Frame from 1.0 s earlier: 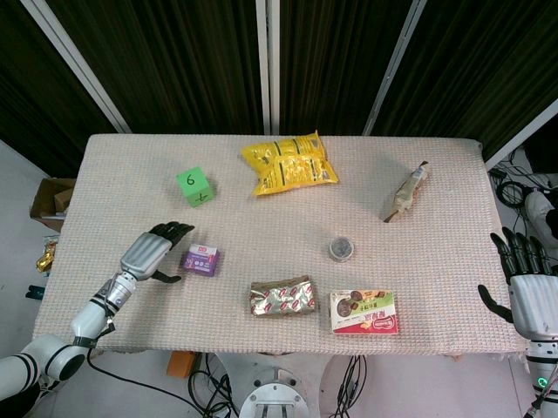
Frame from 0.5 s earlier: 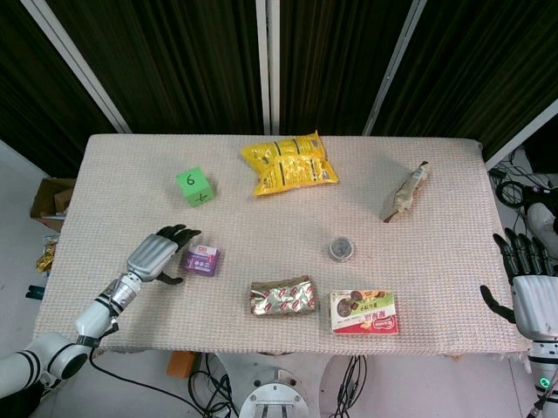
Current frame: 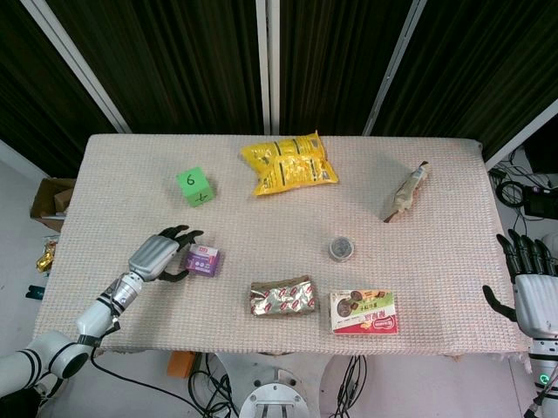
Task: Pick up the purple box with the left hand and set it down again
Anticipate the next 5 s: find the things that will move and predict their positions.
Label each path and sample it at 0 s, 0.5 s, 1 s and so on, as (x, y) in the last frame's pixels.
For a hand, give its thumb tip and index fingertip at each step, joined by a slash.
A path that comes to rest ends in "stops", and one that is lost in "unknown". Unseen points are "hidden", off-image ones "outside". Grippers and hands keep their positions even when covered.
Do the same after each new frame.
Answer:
purple box: (201, 260) (201, 260) (202, 256) (188, 241) (176, 241) hidden (168, 246) hidden (171, 253) stops
left robot hand: (187, 272)/(203, 233) (193, 272)/(207, 233) (195, 267)/(208, 229) (183, 253)/(198, 216) (172, 251)/(189, 220) (167, 251)/(186, 226) (169, 253)/(191, 229) (171, 255)/(194, 230) (171, 258)/(190, 225) (173, 261)/(188, 206) (157, 274)/(169, 219)

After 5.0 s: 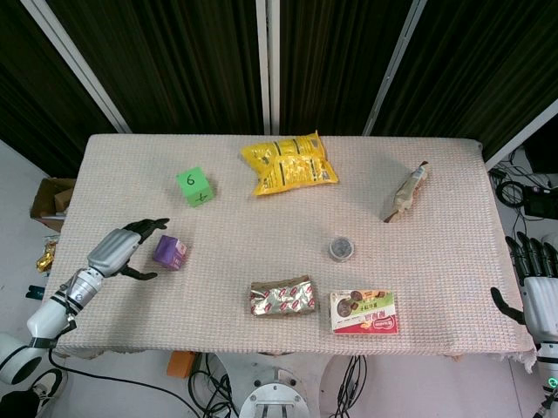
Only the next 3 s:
left robot hand: (157, 274)/(169, 219) (163, 273)/(175, 220) (164, 271)/(176, 220) (166, 268)/(179, 222) (163, 262)/(182, 225) (169, 261)/(191, 233) (172, 262)/(198, 229)

